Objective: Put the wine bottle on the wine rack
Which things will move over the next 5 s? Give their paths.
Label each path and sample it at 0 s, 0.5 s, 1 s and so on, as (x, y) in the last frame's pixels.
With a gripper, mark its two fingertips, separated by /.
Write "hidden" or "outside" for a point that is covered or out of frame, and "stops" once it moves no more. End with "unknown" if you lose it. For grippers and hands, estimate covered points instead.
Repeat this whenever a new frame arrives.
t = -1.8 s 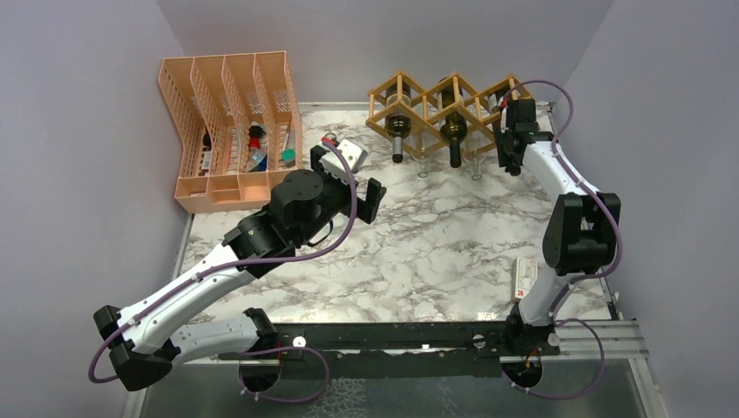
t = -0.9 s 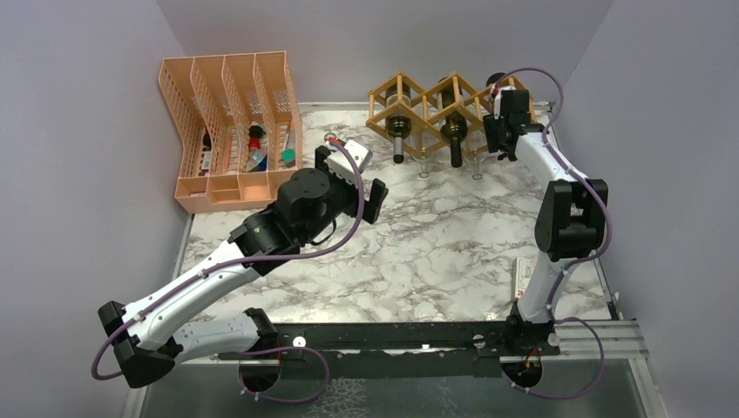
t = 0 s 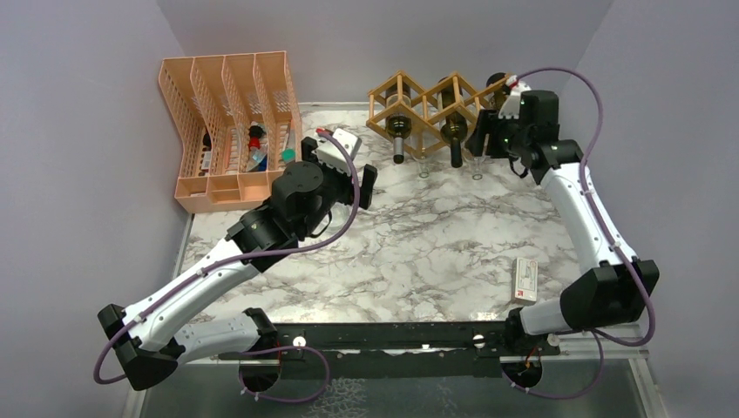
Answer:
slim clear glass bottle: hidden (335, 172) (335, 172) (335, 172) (357, 178) (386, 191) (400, 201) (406, 205) (413, 200) (416, 185) (420, 173)
robot's left gripper: (337, 154)/(375, 172) (306, 139)/(350, 152) (288, 135)/(334, 146) (288, 135)/(334, 147) (293, 140)/(338, 152) (336, 168)/(372, 189) (386, 196)/(408, 225) (402, 201)/(413, 221) (403, 192)/(409, 215) (416, 159)/(416, 178) (418, 159)/(415, 176)
robot's right gripper: (466, 145)/(486, 144) (368, 179)/(386, 170) (323, 144)/(343, 137) (323, 146)/(335, 141) (346, 148)/(355, 143) (388, 157)/(398, 153) (406, 174)/(415, 170) (411, 181)/(420, 176) (416, 197)/(438, 184) (421, 198)/(445, 184) (418, 206)/(437, 195)

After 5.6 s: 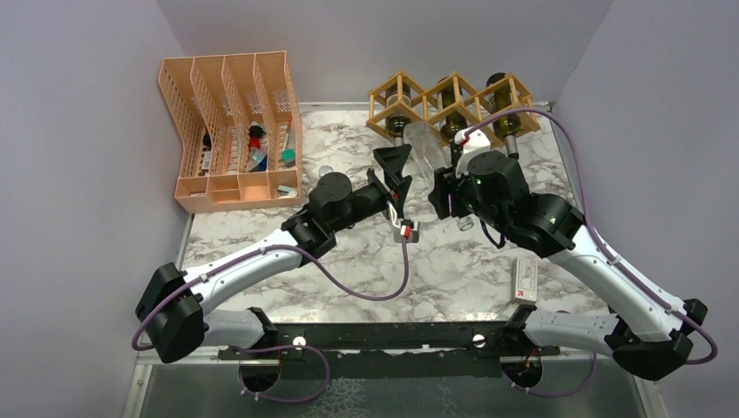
slim clear glass bottle: (434, 165) (453, 109) (465, 99) (476, 96) (482, 95) stops
robot's left gripper: (412, 147)/(412, 177) (379, 133)/(401, 168) (346, 140)/(385, 150) (335, 168)/(373, 179) (340, 173)/(376, 188) (342, 174)/(378, 190) (338, 172)/(374, 187) (320, 159)/(360, 171) (273, 146)/(319, 150) (258, 146)/(305, 148) (260, 147)/(306, 149)
robot's right gripper: (432, 194)/(453, 186) (443, 142)/(466, 138) (479, 112)/(499, 114) (474, 109)/(492, 111) (471, 111)/(488, 113) (470, 112)/(492, 114) (476, 105)/(503, 108) (441, 118)/(466, 114) (348, 185)/(367, 170) (311, 184)/(328, 171) (318, 180)/(326, 173)

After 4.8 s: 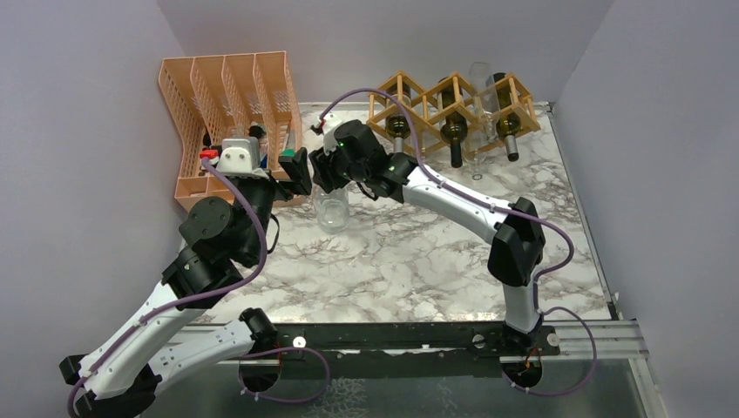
wide clear bottle with silver cap: (331, 204) (331, 204) (347, 215) (362, 225) (367, 231) (367, 232) (366, 230) (365, 229) (370, 227) (365, 167) (398, 110)
robot's left gripper: (258, 146)/(305, 148) (261, 147)/(308, 149) (277, 150)/(322, 152) (310, 172)/(348, 173) (330, 200)/(361, 202) (341, 207)/(366, 210) (347, 205)/(366, 207) (344, 202)/(362, 204) (313, 178)/(345, 177) (285, 165)/(322, 162) (275, 170)/(313, 168)
robot's right gripper: (314, 181)/(327, 170) (321, 180)/(329, 173) (360, 204)/(368, 197) (389, 244)/(397, 239) (396, 264)/(404, 258) (395, 267)/(404, 260) (386, 262)/(396, 254) (387, 258)/(394, 252) (396, 262)/(403, 255) (385, 213)/(394, 207) (405, 125)/(416, 122)

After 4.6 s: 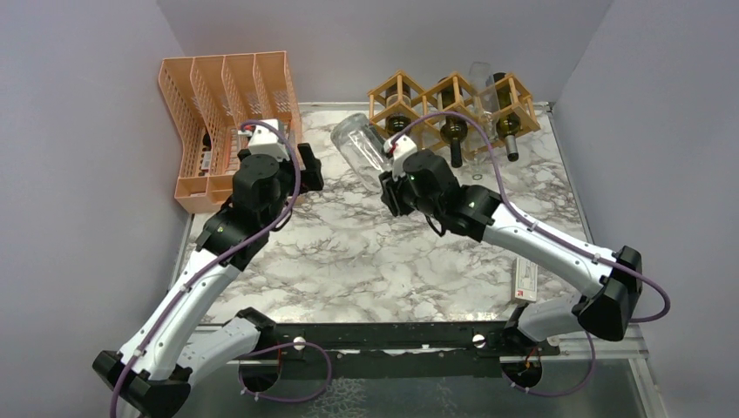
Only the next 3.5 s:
wide clear bottle with silver cap: (364, 152) (407, 98) (426, 85) (428, 92) stops
robot's left gripper: (280, 163)/(318, 161) (277, 173)/(314, 172) (284, 178)/(321, 178) (286, 178)/(323, 179) (286, 178)/(323, 179) (285, 177)/(323, 178) (284, 173)/(322, 178) (248, 161)/(291, 167)
robot's right gripper: (384, 195)/(394, 188) (413, 115)/(424, 114) (421, 125)/(432, 125) (424, 125)/(434, 126) (415, 116)/(437, 119) (424, 104)/(450, 107) (469, 170)/(498, 174) (536, 180)/(570, 187)

